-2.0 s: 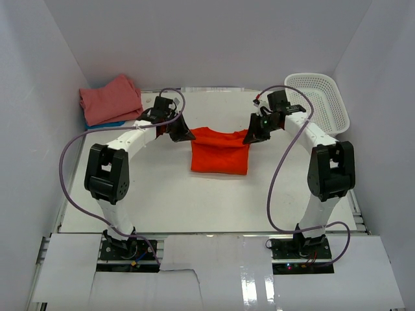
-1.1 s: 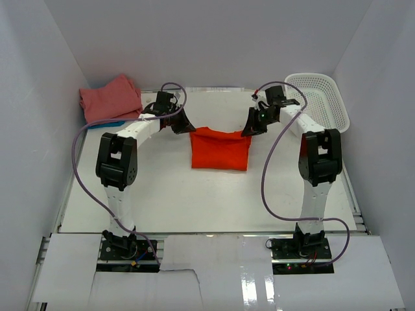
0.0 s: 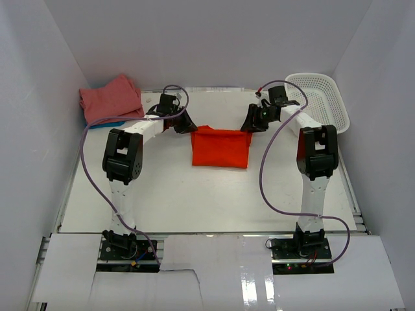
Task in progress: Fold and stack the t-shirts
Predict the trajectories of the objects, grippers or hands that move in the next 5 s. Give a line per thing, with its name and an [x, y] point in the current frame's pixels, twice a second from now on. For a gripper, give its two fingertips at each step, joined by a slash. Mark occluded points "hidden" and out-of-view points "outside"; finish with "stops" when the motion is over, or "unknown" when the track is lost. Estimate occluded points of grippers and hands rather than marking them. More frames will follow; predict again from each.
robot's left gripper: [195, 130]/[197, 129] [187, 118]/[196, 113] [196, 132]/[205, 128] [202, 130]/[211, 127] [214, 151]/[218, 149] [216, 157]/[216, 157] [216, 157]/[216, 157] [216, 160]/[216, 160] [216, 160]/[216, 160] [215, 163]/[215, 163] [216, 153]/[216, 153]
robot's right gripper: [241, 130]/[247, 131] [243, 125]/[250, 127] [245, 132]/[253, 132] [238, 134]/[246, 133] [234, 138]/[235, 139] [223, 140]/[223, 140] [218, 138]/[218, 138] [216, 139]/[216, 139] [214, 132]/[214, 132] [227, 109]/[227, 109] [228, 124]/[228, 124]

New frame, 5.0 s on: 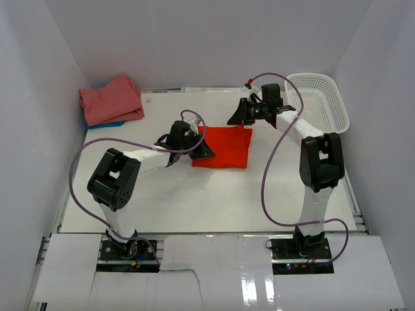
robot's left gripper: [215, 155]/[215, 155] [211, 127]/[211, 127] [210, 141]/[210, 141] [208, 140]/[208, 140] [208, 141]/[208, 141] [203, 129]/[203, 129] [177, 130]/[190, 124] [181, 141]/[192, 136] [188, 148]/[199, 143] [195, 144]/[203, 141] [202, 141]/[202, 141]
robot's right gripper: [228, 122]/[228, 122] [228, 154]/[228, 154] [221, 161]/[221, 161] [223, 163]/[223, 163] [226, 165]/[226, 165] [228, 146]/[232, 147] [231, 145]/[244, 146] [236, 145]/[249, 146] [237, 150]/[250, 152] [239, 154]/[252, 155] [241, 157]/[254, 158]

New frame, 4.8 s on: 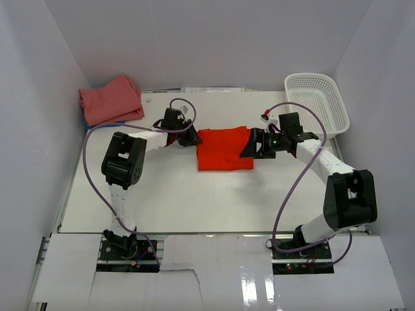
orange-red t-shirt: [224, 150] [221, 146] [206, 136] [183, 114] [160, 101] [139, 94] [124, 85] [116, 86] [113, 93] stops
robot's left gripper: [198, 143]/[202, 142] [201, 140]/[201, 140] [185, 123]/[185, 123] [170, 93]/[170, 93] [150, 86]/[150, 86] [127, 84]/[127, 84] [106, 61]/[106, 61] [90, 77]/[90, 77] [89, 90]/[89, 90] [79, 93]/[91, 80] [92, 84]/[108, 72]
robot's right gripper: [240, 155]/[253, 157] [241, 160]/[254, 161] [242, 162]/[254, 163] [243, 170]/[255, 170] [242, 177]/[254, 177] [241, 181]/[252, 181] [234, 189]/[246, 187] [231, 194]/[243, 192] [229, 197]/[241, 195] [229, 197]/[241, 195] [229, 187]/[243, 182]

